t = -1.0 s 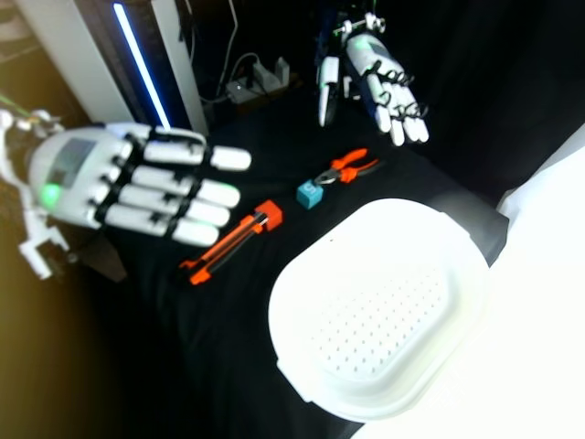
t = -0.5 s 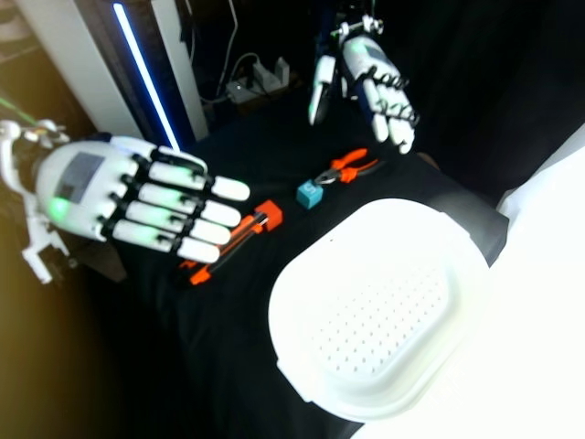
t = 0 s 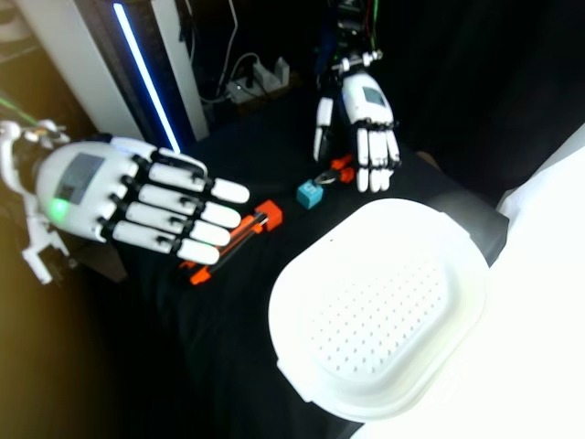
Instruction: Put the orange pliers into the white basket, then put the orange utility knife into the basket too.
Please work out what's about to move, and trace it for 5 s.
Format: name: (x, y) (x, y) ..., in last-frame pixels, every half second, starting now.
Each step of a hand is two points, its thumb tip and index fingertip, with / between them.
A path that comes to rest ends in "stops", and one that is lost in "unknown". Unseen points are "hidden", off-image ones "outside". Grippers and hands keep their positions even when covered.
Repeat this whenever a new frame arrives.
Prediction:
orange pliers: (347, 168) (345, 152) (357, 159) (369, 166) (374, 212) (387, 254) (398, 269) (394, 268) (387, 263) (380, 260) (380, 260)
orange and black utility knife: (226, 248) (226, 248) (226, 248) (226, 248) (226, 248) (226, 248) (226, 248) (218, 241) (198, 224) (170, 204) (181, 201)
white basket: (378, 309) (378, 306) (378, 306) (378, 306) (378, 305) (378, 305) (378, 305) (375, 302) (365, 295) (357, 290) (357, 290)
left robot hand: (205, 172)/(248, 195) (205, 169)/(249, 192) (205, 171)/(248, 194) (205, 173)/(248, 196) (205, 176)/(249, 195) (205, 178)/(249, 197) (206, 188)/(252, 211) (215, 200)/(257, 227) (227, 187)/(256, 218) (229, 168)/(249, 200) (236, 149)/(264, 186)
right robot hand: (317, 159)/(362, 189) (324, 167)/(346, 176) (336, 184)/(360, 186) (348, 201)/(375, 197) (353, 221)/(392, 244) (349, 223)/(422, 274) (341, 168)/(416, 204) (346, 122)/(412, 135) (349, 110)/(418, 117) (350, 101)/(423, 102) (352, 102)/(421, 105)

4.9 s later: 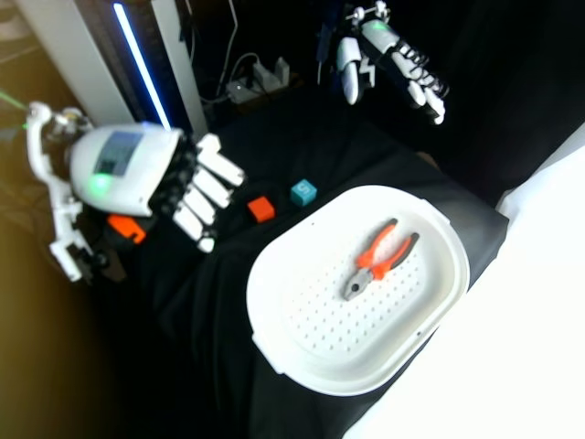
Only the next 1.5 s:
orange and black utility knife: (157, 193) (276, 234) (292, 255) (308, 276)
left robot hand: (213, 143)/(242, 180) (327, 176)/(353, 208) (303, 155)/(355, 182) (279, 135)/(358, 157)

